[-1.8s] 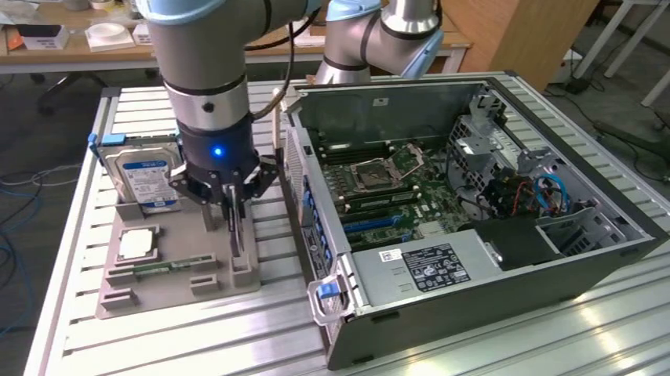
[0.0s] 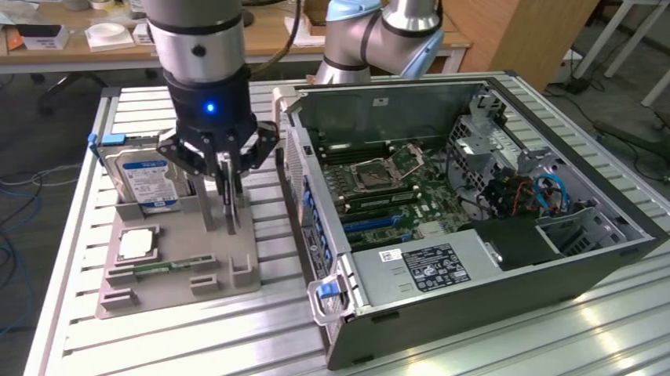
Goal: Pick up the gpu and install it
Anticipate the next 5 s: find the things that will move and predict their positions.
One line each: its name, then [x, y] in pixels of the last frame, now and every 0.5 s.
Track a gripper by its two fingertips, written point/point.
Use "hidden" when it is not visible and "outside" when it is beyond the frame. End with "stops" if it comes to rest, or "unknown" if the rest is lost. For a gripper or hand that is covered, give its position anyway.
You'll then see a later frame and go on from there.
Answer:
green graphics card with black cooler: [229, 195] [228, 186] [227, 176] [225, 165] [223, 152] [221, 140] [219, 127] [220, 121] [225, 118] [229, 115] [234, 112]
black Robotiq gripper: [222, 194]/[239, 192] [220, 186]/[237, 184] [218, 178]/[236, 176] [216, 168]/[234, 166] [214, 157]/[233, 155] [212, 147]/[231, 144] [210, 136]/[229, 134] [212, 130]/[231, 128] [216, 128]/[235, 126] [221, 126]/[240, 125] [225, 124]/[244, 123]

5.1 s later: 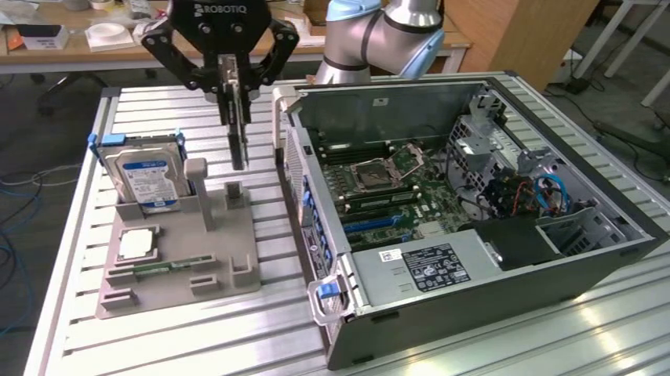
green graphics card with black cooler: [234, 112] [259, 108] [281, 107] [298, 106] [318, 103] [335, 102] [353, 102] [371, 101] [390, 101] [406, 100] [421, 99]
black Robotiq gripper: [226, 123]/[245, 122] [250, 121]/[268, 120] [271, 119]/[289, 118] [289, 117]/[306, 116] [308, 114]/[325, 112] [325, 112]/[342, 111] [344, 110]/[361, 109] [363, 108]/[379, 107] [381, 107]/[397, 106] [397, 106]/[412, 105] [411, 106]/[426, 104]

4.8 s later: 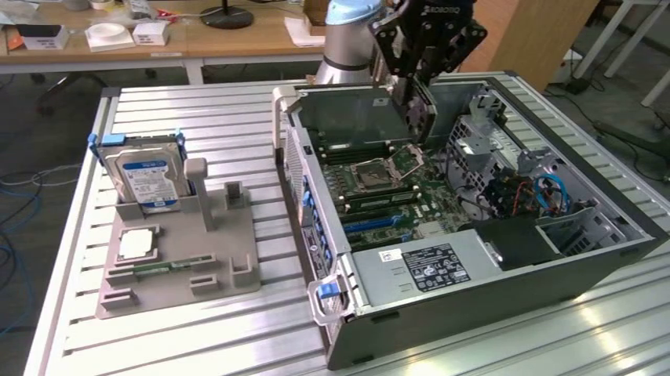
green graphics card with black cooler: [415, 99] [430, 98] [439, 98] [442, 98] [442, 98] [441, 98] [440, 97] [439, 97] [438, 96] stops
black Robotiq gripper: [404, 106]/[420, 104] [421, 106]/[436, 104] [429, 106]/[444, 103] stops

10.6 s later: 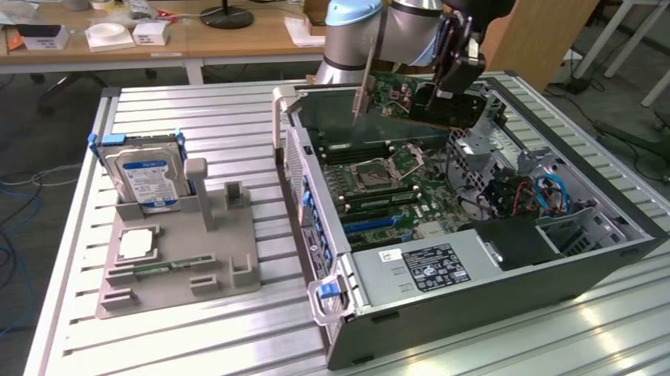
green graphics card with black cooler: [422, 101] [421, 103] [421, 103] [421, 105] [421, 106] [420, 108] [419, 111] [418, 116] [416, 122] [414, 127] [413, 130]
black Robotiq gripper: [427, 116]/[431, 109] [428, 116]/[431, 109] [428, 117]/[430, 110] [429, 118]/[430, 110] [429, 119]/[429, 111] [429, 120]/[428, 113] [429, 123]/[428, 116] [427, 128]/[426, 121] [425, 134]/[424, 126] [424, 139]/[423, 132] [422, 142]/[421, 134]

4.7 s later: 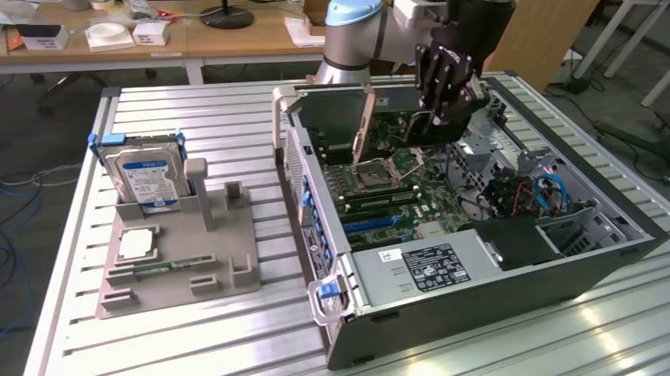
green graphics card with black cooler: [414, 129] [412, 131] [409, 135] [406, 140] [405, 145] [404, 150] [403, 155] [402, 160] [397, 166] [393, 171] [392, 177]
black Robotiq gripper: [423, 141]/[422, 134] [422, 143]/[421, 136] [419, 146]/[418, 139] [416, 150]/[415, 143] [415, 155]/[414, 148] [414, 160]/[413, 153] [413, 164]/[412, 157] [412, 169]/[411, 162] [407, 175]/[406, 168] [402, 179]/[401, 172] [400, 184]/[399, 177]

